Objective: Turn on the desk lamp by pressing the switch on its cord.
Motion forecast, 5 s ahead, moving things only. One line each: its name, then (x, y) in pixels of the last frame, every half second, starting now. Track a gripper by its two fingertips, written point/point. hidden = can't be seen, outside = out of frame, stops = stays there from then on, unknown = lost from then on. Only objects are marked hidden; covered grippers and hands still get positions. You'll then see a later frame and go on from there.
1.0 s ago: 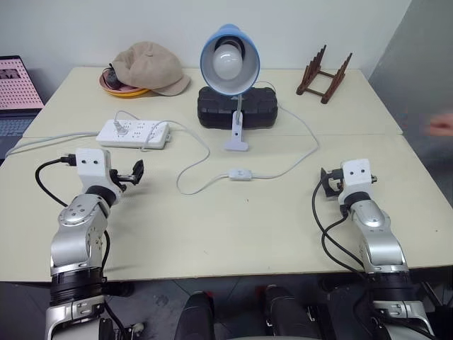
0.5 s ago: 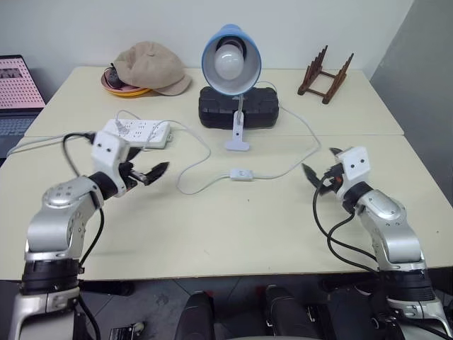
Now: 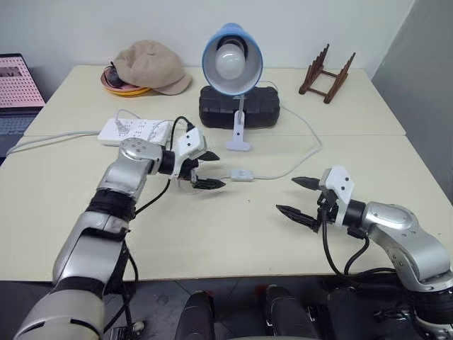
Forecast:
white inline cord switch: (242, 175) (244, 174) (247, 172) (251, 171) (253, 177) (255, 181) (255, 174) (255, 167) (259, 165) (263, 163) (267, 162)
left gripper: (226, 184)/(220, 159) (234, 189)/(232, 162) (239, 178)/(237, 166) (241, 174)/(240, 166) (246, 182)/(244, 163) (252, 188)/(251, 160) (253, 182)/(249, 160) (253, 175)/(248, 160) (258, 175)/(251, 163) (263, 174)/(255, 162) (267, 173)/(258, 162)
right gripper: (276, 205)/(291, 179) (287, 208)/(307, 186) (286, 204)/(308, 182) (283, 203)/(304, 182) (281, 204)/(302, 184) (280, 205)/(301, 186) (277, 200)/(297, 189) (274, 196)/(293, 191) (267, 176)/(271, 177) (263, 167)/(266, 170) (259, 161)/(263, 165)

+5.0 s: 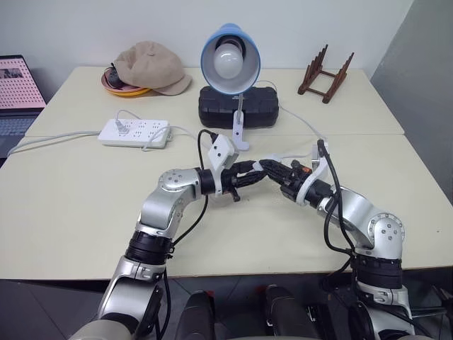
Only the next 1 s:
white inline cord switch: (267, 162) (267, 162) (256, 169)
left gripper: (267, 173)/(258, 162) (267, 173)/(259, 162) (255, 178)/(249, 166)
right gripper: (259, 161)/(263, 165) (260, 161)/(263, 166) (279, 185)/(295, 179)

